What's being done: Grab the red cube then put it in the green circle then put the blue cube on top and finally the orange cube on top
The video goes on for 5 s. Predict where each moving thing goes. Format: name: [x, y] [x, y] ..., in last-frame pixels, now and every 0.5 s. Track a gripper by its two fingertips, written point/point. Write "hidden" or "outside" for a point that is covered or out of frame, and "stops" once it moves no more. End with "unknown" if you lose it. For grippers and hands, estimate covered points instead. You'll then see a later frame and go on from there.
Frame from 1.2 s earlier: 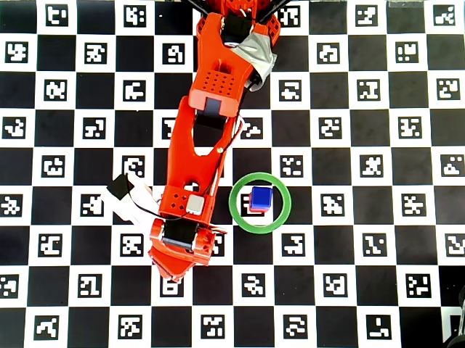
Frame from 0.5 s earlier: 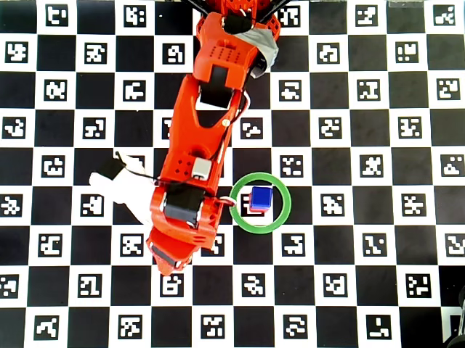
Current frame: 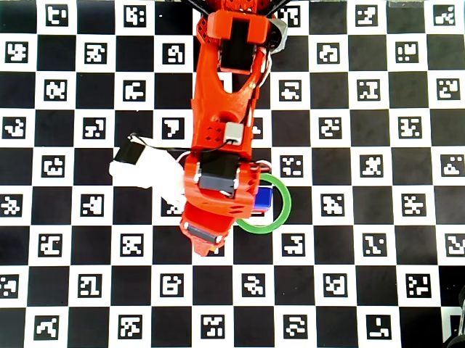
red robot gripper: [207, 246]/[214, 226] [232, 229]/[236, 208] [256, 211]/[259, 189] [258, 210]/[260, 188] [259, 209]/[260, 187] [259, 209]/[260, 187] [259, 209]/[260, 187] [260, 212]/[261, 186] [264, 222]/[264, 182] [268, 233]/[266, 178] [268, 227]/[265, 170]

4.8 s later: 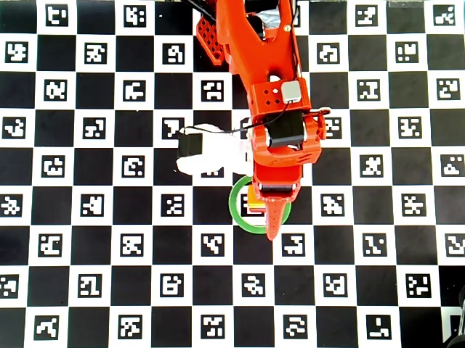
red robot gripper: [271, 239]/[268, 176] [264, 208]/[260, 162] [257, 176]/[252, 148] [250, 150]/[244, 137] [244, 146]/[238, 139] [238, 143]/[232, 140] [233, 138]/[227, 137] [232, 138]/[226, 137] [234, 135]/[227, 134] [235, 130]/[229, 129] [235, 130]/[229, 129]

